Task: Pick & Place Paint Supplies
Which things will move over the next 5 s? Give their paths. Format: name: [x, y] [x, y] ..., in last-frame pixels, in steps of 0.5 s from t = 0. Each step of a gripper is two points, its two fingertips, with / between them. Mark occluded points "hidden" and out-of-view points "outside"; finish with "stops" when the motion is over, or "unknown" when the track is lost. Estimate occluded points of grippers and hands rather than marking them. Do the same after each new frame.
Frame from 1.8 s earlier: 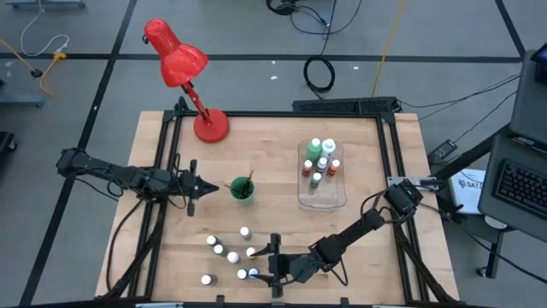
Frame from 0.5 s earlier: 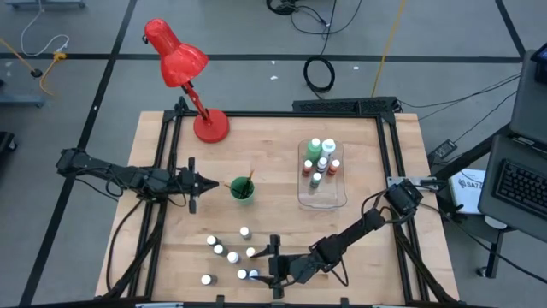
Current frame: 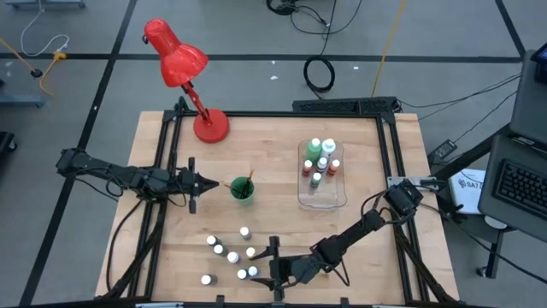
purple paint bottle: [255, 272] [255, 272] [256, 273] [257, 275] [276, 251] [307, 209] [325, 185] stops
robot's right gripper: [250, 279]/[250, 261] [253, 283]/[251, 264] [254, 285]/[251, 269] [252, 278]/[251, 271] [276, 260]/[277, 252] [320, 190]/[323, 184] [324, 180]/[327, 175] [324, 183]/[328, 176] [322, 178]/[326, 166] [337, 184]/[338, 182] [334, 189]/[334, 189]

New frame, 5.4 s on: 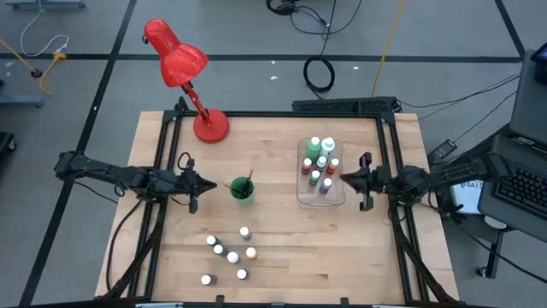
robot's left gripper: [216, 184]/[217, 185] [219, 177]/[219, 179] [218, 187]/[218, 188] [218, 190]/[218, 190] [219, 213]/[219, 213] [228, 228]/[228, 228] [246, 232]/[244, 238] [247, 221]/[242, 236] [247, 220]/[242, 235] [250, 225]/[244, 240] [252, 224]/[246, 239]
robot's right gripper: [340, 178]/[340, 178] [339, 174]/[339, 174] [336, 182]/[336, 181] [335, 181]/[335, 181] [332, 182]/[332, 181] stops

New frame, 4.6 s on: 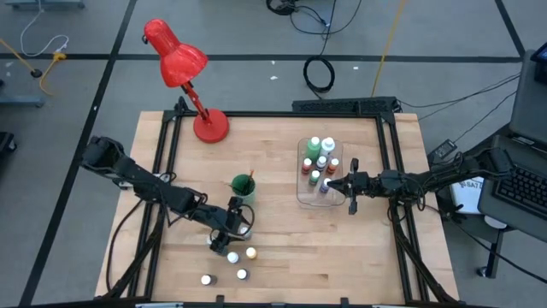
gray paint bottle: [246, 234] [246, 233] [268, 214] [290, 195] [305, 183] stops
robot's left gripper: [250, 224]/[244, 239] [252, 225]/[246, 238] [254, 231]/[252, 237] [288, 189]/[287, 197] [312, 175]/[312, 181] [311, 174]/[311, 179] [310, 172]/[311, 177] [309, 174]/[309, 179] [311, 170]/[310, 187] [244, 169]/[243, 179] [218, 182]/[218, 183]

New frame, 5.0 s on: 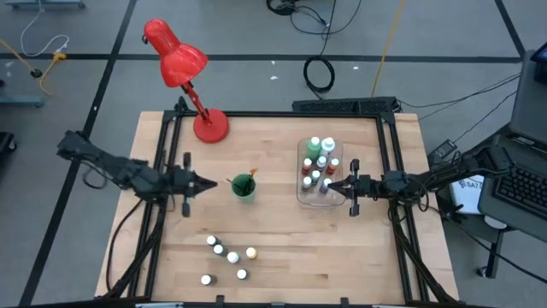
robot's left gripper: [218, 182]/[218, 183] [223, 188]/[223, 188] [223, 183]/[223, 184] [223, 188]/[223, 190] [223, 188]/[223, 190] [223, 186]/[223, 187] [223, 186]/[223, 188] [223, 187]/[223, 188] [223, 188]/[223, 189] [223, 188]/[223, 189] [223, 192]/[223, 194]
robot's right gripper: [329, 186]/[329, 185] [329, 187]/[329, 187] [329, 187]/[329, 187] [329, 187]/[329, 187] [328, 181]/[328, 180] [290, 205]/[290, 196] [262, 252]/[257, 233] [255, 259]/[248, 242] [245, 268]/[238, 251] [245, 266]/[238, 248] [248, 263]/[242, 246]

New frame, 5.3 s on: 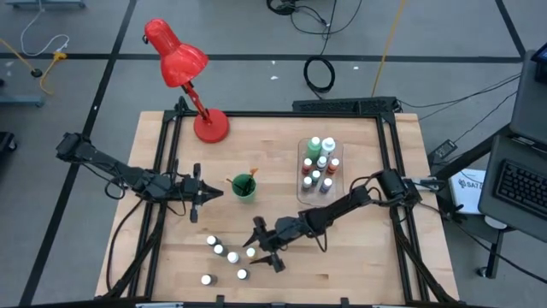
yellow paint bottle: [252, 253] [256, 253] [311, 197] [337, 174] stops
robot's right gripper: [248, 262]/[242, 246] [250, 258]/[247, 251] [317, 184]/[319, 177] [334, 171]/[336, 166] [332, 173]/[334, 167] [331, 171]/[334, 165] [329, 169]/[335, 159] [344, 201]/[341, 191] [329, 207]/[328, 205] [327, 199]/[327, 199] [335, 192]/[335, 192]

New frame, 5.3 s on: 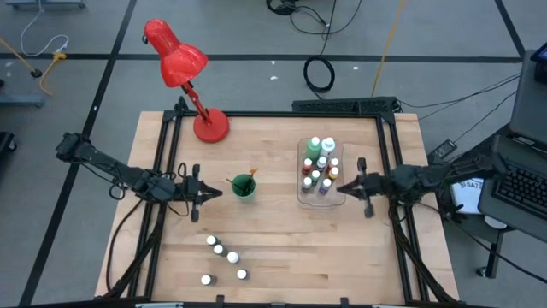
robot's left gripper: [222, 192]/[222, 194] [222, 192]/[222, 194] [223, 192]/[223, 194] [223, 189]/[223, 190] [213, 223]/[213, 225] [210, 241]/[209, 242] [217, 238]/[216, 240] [218, 234]/[218, 236] [211, 231]/[210, 232] [217, 223]/[216, 226] [217, 224]/[209, 239]
robot's right gripper: [338, 187]/[338, 187] [349, 184]/[349, 184] [343, 184]/[343, 184] [343, 183]/[343, 183] [343, 183]/[343, 183] [345, 198]/[345, 197] stops

